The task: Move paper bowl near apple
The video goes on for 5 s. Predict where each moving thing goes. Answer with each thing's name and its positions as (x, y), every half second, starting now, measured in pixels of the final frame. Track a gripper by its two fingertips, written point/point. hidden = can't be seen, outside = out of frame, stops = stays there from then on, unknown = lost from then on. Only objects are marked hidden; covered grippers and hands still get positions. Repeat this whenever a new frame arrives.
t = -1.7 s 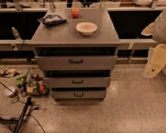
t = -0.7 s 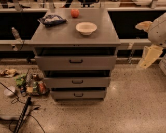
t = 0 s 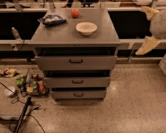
white paper bowl: (86, 28) (86, 28) (86, 28) (86, 28) (86, 28) (86, 28) (86, 28) (85, 27) (83, 22) (82, 18) (79, 16)
robot gripper: (140, 9)/(136, 54) (139, 4)/(134, 50) (133, 1)/(129, 46) (108, 8)/(109, 39) (94, 14)/(97, 37) (88, 18)/(92, 37) (87, 21)/(89, 36) (86, 25)/(88, 32) (85, 24)/(86, 28) (83, 21)/(84, 25) (80, 18)/(81, 22)

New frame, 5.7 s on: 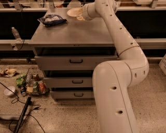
white paper bowl: (77, 13) (77, 16) (77, 21) stops
robot gripper: (77, 14)/(77, 18) (76, 14)/(77, 20) (75, 13)/(77, 25) (89, 6)/(88, 23) (102, 0)/(99, 21) (104, 0)/(99, 25) (104, 4)/(98, 30) (96, 18)/(92, 29) (90, 25)/(89, 29) (86, 26)/(87, 29) (83, 24)/(83, 27)

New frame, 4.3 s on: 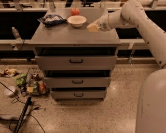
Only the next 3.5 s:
robot gripper: (87, 27)/(88, 30) (84, 25)/(84, 28) (81, 23)/(80, 26) (77, 23)/(76, 27) (74, 23)/(73, 26) (74, 22)/(73, 25) (78, 19)/(77, 22) (82, 15)/(81, 18)

